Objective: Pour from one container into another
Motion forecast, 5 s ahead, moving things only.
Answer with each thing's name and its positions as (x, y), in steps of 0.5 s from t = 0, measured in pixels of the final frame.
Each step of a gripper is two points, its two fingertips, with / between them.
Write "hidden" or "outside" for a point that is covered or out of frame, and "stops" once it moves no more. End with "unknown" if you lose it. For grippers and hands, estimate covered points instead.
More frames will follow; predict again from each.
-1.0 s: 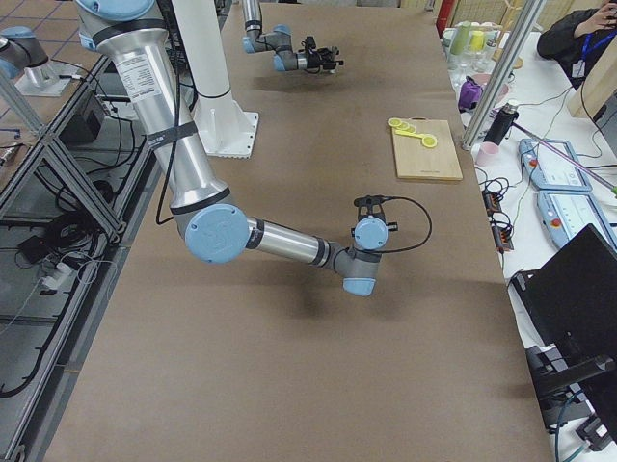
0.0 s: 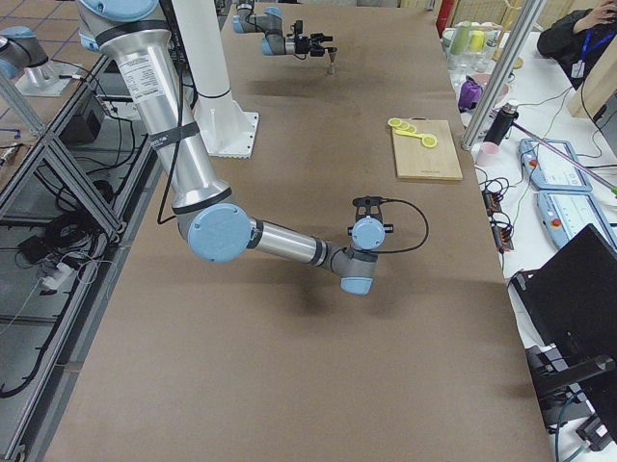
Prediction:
robot's left gripper: (333, 41)/(333, 52) (331, 33)/(331, 43) (328, 39)/(328, 51) (327, 46)/(325, 61) (346, 43)/(340, 57) (364, 25)/(361, 37) (356, 8)/(361, 16) outside/(350, 3) outside outside outside
robot's right gripper: (365, 229)/(379, 228) (365, 228)/(378, 227) (363, 226)/(379, 226) (358, 225)/(384, 225) (361, 210)/(387, 213) (382, 191)/(408, 197) (428, 191)/(453, 206) (449, 216)/(469, 240) (432, 240)/(442, 269) (397, 255)/(398, 285) (363, 276)/(365, 307)

